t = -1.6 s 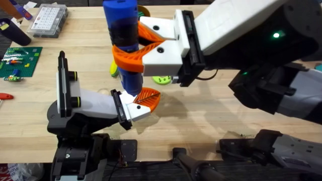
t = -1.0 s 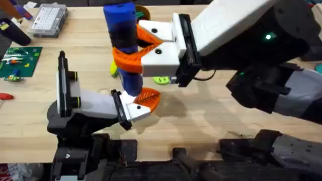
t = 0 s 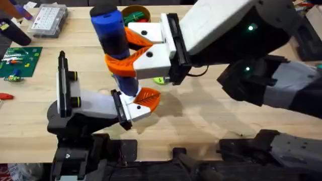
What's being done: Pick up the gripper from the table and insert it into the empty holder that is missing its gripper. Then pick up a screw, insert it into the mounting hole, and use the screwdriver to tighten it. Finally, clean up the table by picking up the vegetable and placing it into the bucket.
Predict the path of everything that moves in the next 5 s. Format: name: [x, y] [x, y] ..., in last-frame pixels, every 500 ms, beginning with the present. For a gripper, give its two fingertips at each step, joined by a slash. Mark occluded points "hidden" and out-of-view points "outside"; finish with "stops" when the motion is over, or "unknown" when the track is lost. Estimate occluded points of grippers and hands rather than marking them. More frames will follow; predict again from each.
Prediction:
blue electric screwdriver: [117, 49] [114, 40] [111, 31] [109, 26] [111, 31] [114, 38] [112, 46] [111, 49] [112, 48] [112, 49] [113, 50]
right gripper: [106, 55]/[109, 42] [99, 42]/[104, 28] [93, 29]/[99, 14] [89, 22]/[96, 6] [95, 33]/[100, 16] [102, 46]/[106, 29] [102, 56]/[105, 39] [100, 58]/[103, 41] [101, 56]/[104, 40] [102, 58]/[105, 42] [103, 59]/[106, 43]

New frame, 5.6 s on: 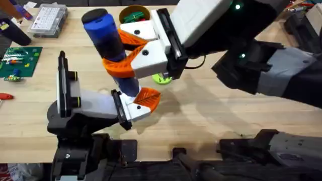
blue electric screwdriver: [113, 51] [113, 51] [112, 50] [111, 49] [110, 46] [106, 38] [117, 34] [150, 37] [183, 40] [204, 47] [208, 55]
right gripper: [103, 60]/[106, 44] [103, 60]/[106, 44] [102, 58]/[105, 42] [101, 55]/[104, 40] [98, 50]/[102, 36] [91, 38]/[96, 24] [100, 33]/[106, 19] [134, 38]/[140, 25] [167, 42]/[174, 31] [191, 51]/[197, 41] [197, 60]/[201, 49]

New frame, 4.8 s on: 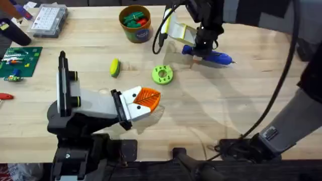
left gripper: [160, 92]/[160, 94] [157, 88]/[163, 99] [155, 83]/[166, 104] [150, 78]/[165, 101] [141, 73]/[159, 88] [129, 65]/[152, 72] [123, 60]/[147, 63] [123, 60]/[147, 64] [121, 60]/[145, 63] [115, 59]/[140, 62] [111, 58]/[136, 61]
right gripper: [197, 60]/[200, 49] [198, 60]/[202, 48] [199, 60]/[204, 47] [198, 58]/[207, 42] [194, 54]/[212, 31] [191, 51]/[214, 26] [191, 51]/[213, 26] [191, 51]/[213, 26] [197, 50]/[223, 25] [211, 50]/[244, 28] [218, 52]/[252, 34]

